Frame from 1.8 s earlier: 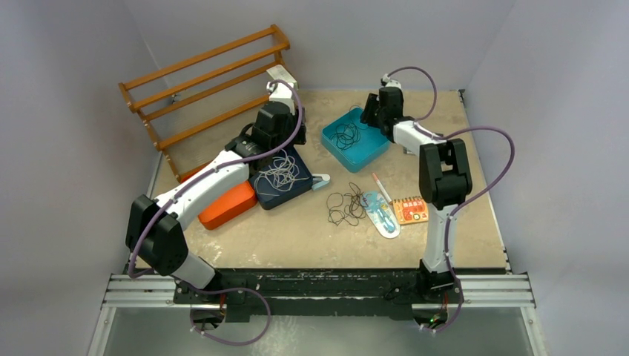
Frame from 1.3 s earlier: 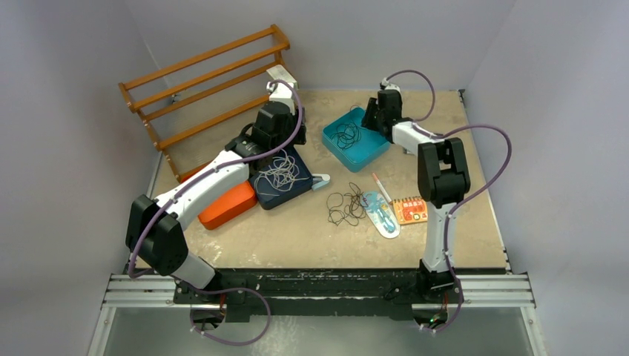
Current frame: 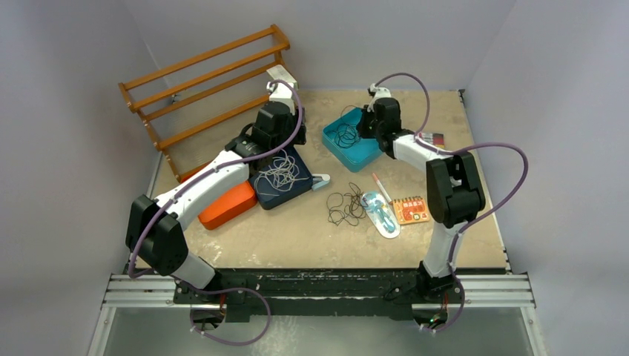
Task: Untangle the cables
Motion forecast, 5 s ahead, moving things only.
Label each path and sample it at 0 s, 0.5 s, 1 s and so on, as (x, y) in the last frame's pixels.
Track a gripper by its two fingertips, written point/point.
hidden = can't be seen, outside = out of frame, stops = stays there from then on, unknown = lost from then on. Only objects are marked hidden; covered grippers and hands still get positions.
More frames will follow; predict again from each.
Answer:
robot's left gripper: (287, 127)/(304, 129) (287, 127)/(304, 129) (288, 127)/(304, 129) (288, 128)/(305, 129) (290, 129)/(306, 130) (290, 129)/(307, 131) (291, 130)/(309, 132) (297, 140)/(316, 143) (320, 179)/(335, 185) (326, 194)/(336, 199) (326, 197)/(334, 202)
robot's right gripper: (358, 126)/(358, 126) (360, 145)/(361, 145) (360, 130)/(369, 130) (365, 122)/(373, 122) (360, 129)/(362, 129) (370, 130)/(371, 130) (368, 128)/(374, 128) (368, 121)/(377, 120) (368, 153)/(377, 152) stops

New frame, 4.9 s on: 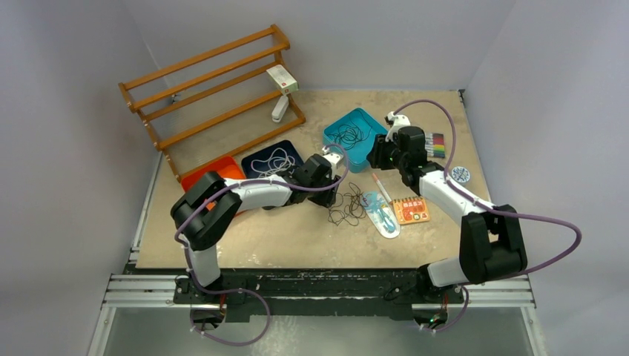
thin brown cable: (350, 203) (349, 200) (348, 198) (345, 194) (341, 191) (337, 189) (336, 188) (336, 188) (335, 173) (334, 157) (328, 142)
thin dark cable: (344, 208) (345, 206) (346, 204) (346, 200) (343, 199) (339, 200) (337, 200) (337, 200) (335, 203) (333, 206) (331, 208)
robot's left gripper: (325, 197)/(335, 201) (331, 197)/(334, 199) (331, 188)/(333, 189) (334, 169)/(335, 170) (329, 158)/(330, 159) (327, 152)/(328, 152) (327, 151)/(328, 151) (329, 150)/(330, 151) (333, 152)/(334, 153) (338, 129)/(339, 130) (325, 98)/(327, 99)
robot's right gripper: (368, 156)/(377, 155) (369, 157)/(377, 156) (376, 153)/(385, 153) (386, 149)/(397, 151) (380, 150)/(396, 151) (360, 157)/(376, 149) (343, 159)/(356, 148) (333, 152)/(346, 141) (319, 153)/(330, 144) (321, 167)/(332, 162) (333, 181)/(342, 179)

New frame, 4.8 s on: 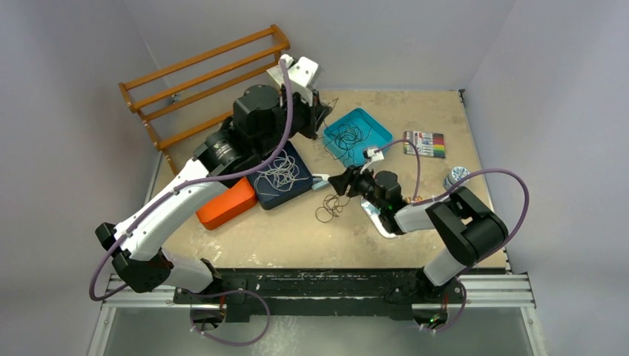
thin brown cable: (333, 147) (318, 133) (286, 141) hidden hidden hidden hidden (213, 195) stops
robot's left gripper: (330, 107)/(331, 108) (309, 89)/(311, 89) (263, 111)/(265, 111) (210, 134)/(211, 133) (195, 155)/(197, 155) (190, 166)/(192, 165) (194, 176)/(195, 175) (199, 177)/(210, 174) (189, 169)/(206, 163) (226, 162)/(244, 158) (224, 157)/(242, 153)
robot's right gripper: (329, 177)/(339, 174) (336, 183)/(346, 181) (337, 168)/(349, 163) (333, 169)/(345, 164) (330, 169)/(343, 163) (331, 169)/(343, 163) (331, 167)/(344, 161) (337, 166)/(351, 159) (347, 169)/(362, 166) (340, 185)/(355, 182) (343, 195)/(352, 193)

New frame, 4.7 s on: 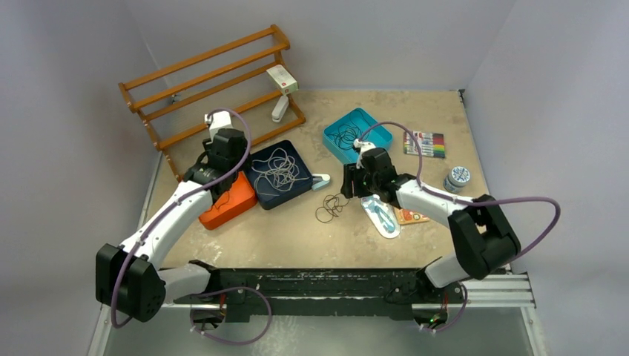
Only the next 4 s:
thin dark cable: (331, 208) (341, 192) (350, 176) (354, 164) (353, 155) (352, 147) stops
robot's left gripper: (225, 159)/(243, 154) (224, 157)/(242, 153) (224, 155)/(242, 151) (226, 151)/(243, 147) (228, 150)/(246, 147) (230, 151)/(247, 148) (231, 152)/(248, 149) (220, 146)/(243, 141) (205, 144)/(229, 134)
robot's right gripper: (342, 190)/(356, 187) (344, 190)/(347, 190) (359, 158)/(359, 158) (378, 116)/(378, 116) (377, 114)/(377, 114) (367, 127)/(367, 127) (364, 133)/(370, 133) (373, 106)/(391, 104) (383, 118)/(415, 108)

